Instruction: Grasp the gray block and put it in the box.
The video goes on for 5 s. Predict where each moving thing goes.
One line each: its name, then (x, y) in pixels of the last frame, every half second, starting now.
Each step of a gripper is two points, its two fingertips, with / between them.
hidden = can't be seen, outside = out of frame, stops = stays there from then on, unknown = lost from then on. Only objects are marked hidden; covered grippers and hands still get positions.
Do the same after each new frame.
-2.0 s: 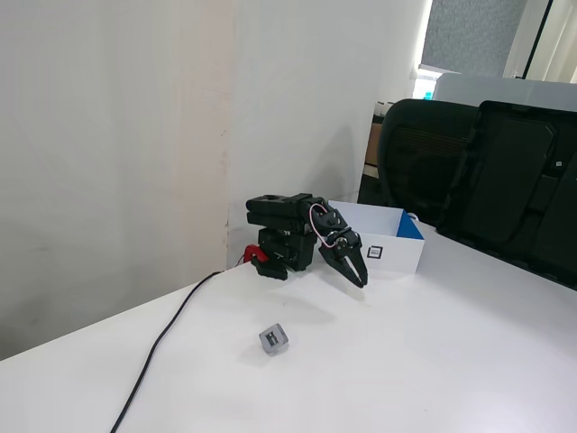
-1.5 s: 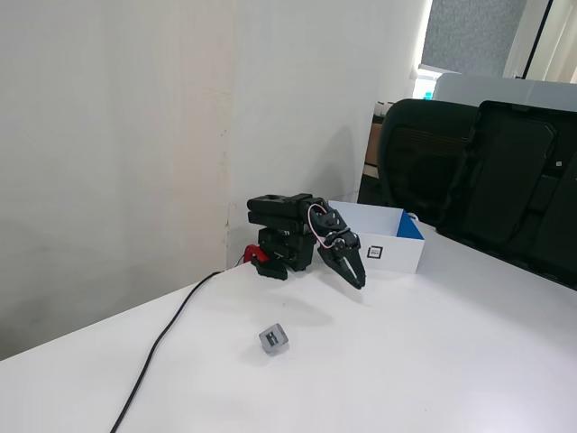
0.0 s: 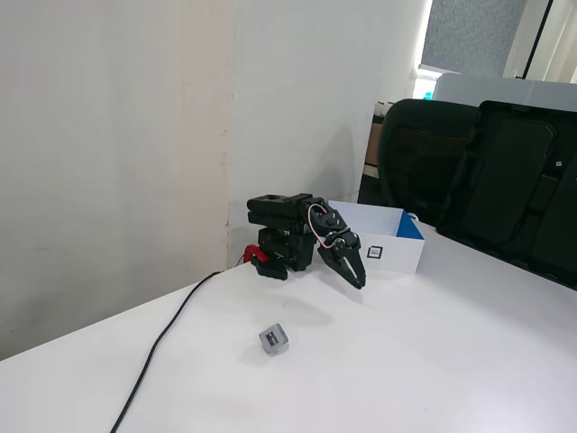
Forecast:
black gripper: (363, 286)/(360, 290) (366, 284)/(362, 288) (345, 294)/(343, 296) (333, 284)/(331, 284) (316, 272)/(316, 271) (296, 274)/(305, 274) (273, 275)/(297, 272) (260, 279)/(294, 277) (257, 289)/(294, 284) (257, 300)/(295, 291) (256, 312)/(295, 300)

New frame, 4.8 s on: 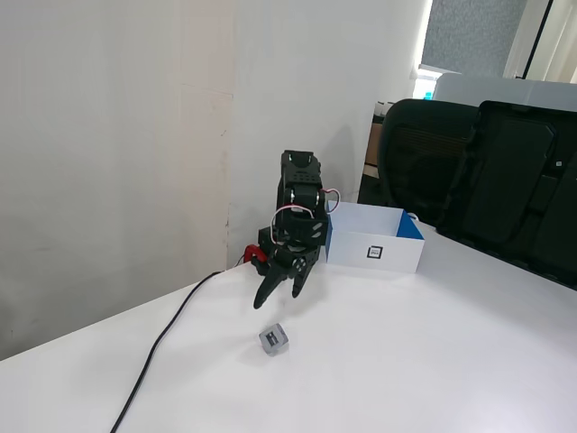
gray block: (274, 339) (274, 339) (274, 339) (274, 339) (274, 339) (274, 339) (285, 332) (287, 318) (309, 297) (353, 265) (377, 211)
black gripper: (256, 308)/(295, 297) (255, 318)/(295, 305) (253, 327)/(293, 312) (252, 335)/(292, 318) (254, 342)/(292, 323) (265, 344)/(293, 325) (278, 340)/(291, 330) (281, 327)/(291, 318) (305, 305)/(311, 297) (355, 272)/(353, 264) (383, 211)/(372, 213)

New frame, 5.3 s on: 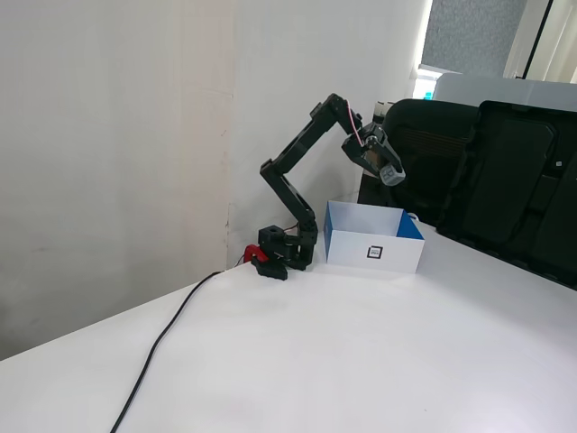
gray block: (392, 174) (392, 161) (398, 163) (362, 212) (343, 235) stops
black gripper: (401, 170)/(385, 180) (399, 157)/(386, 168) (404, 157)/(392, 170) (413, 155)/(392, 174) (409, 163)/(394, 175) (398, 178)/(392, 182) (379, 192)/(373, 197) (373, 215)/(369, 220) (369, 246)/(365, 250) (355, 283)/(351, 287) (348, 292)/(345, 295)

